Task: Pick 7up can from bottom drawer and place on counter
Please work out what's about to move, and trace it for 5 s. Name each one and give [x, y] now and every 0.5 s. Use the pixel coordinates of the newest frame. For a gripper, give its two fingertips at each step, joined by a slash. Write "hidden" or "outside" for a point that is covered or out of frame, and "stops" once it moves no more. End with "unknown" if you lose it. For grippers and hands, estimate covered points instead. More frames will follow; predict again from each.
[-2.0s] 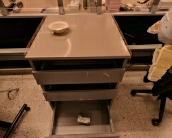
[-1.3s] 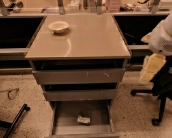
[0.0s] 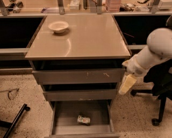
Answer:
robot gripper: [121, 93]/[122, 64] [111, 101]/[113, 75] [107, 106]/[109, 81] [102, 111]/[105, 88] [98, 116]/[102, 93] [95, 121]/[98, 98] [92, 125]/[95, 103] [90, 127]/[94, 105] [88, 128]/[92, 107] [87, 129]/[91, 108] [82, 130]/[87, 109]

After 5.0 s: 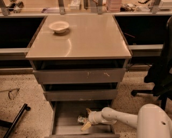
robot gripper: [82, 130]/[87, 109] [81, 129]/[86, 108] [79, 127]/[85, 108] [79, 127]/[85, 108] [81, 127]/[88, 109] [80, 129]/[86, 110] [78, 128]/[83, 112] [79, 125]/[82, 115] [80, 124]/[82, 115] [81, 123]/[83, 113] [79, 124]/[81, 114]

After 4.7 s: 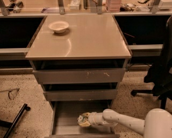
7up can: [84, 120] [83, 119] [76, 117] [68, 115] [64, 116] [64, 107] [64, 98] [63, 89] [59, 82] [57, 71] [57, 53]
robot gripper: [80, 125]/[83, 115] [78, 124]/[81, 114] [71, 122]/[73, 111] [63, 121]/[66, 109] [59, 122]/[62, 109] [59, 113]/[62, 100] [58, 104]/[62, 91] [57, 96]/[60, 82] [53, 90]/[57, 74] [51, 80]/[54, 63] [52, 62]/[54, 44]

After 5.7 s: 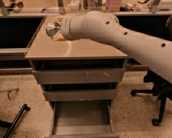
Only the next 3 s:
7up can: [56, 29] [62, 30] [69, 39] stops
robot gripper: [52, 39]/[54, 19] [58, 38]/[60, 21] [64, 45]/[67, 32] [63, 45]/[67, 32] [63, 44]/[67, 32] [64, 44]/[68, 32] [63, 52]/[75, 24]

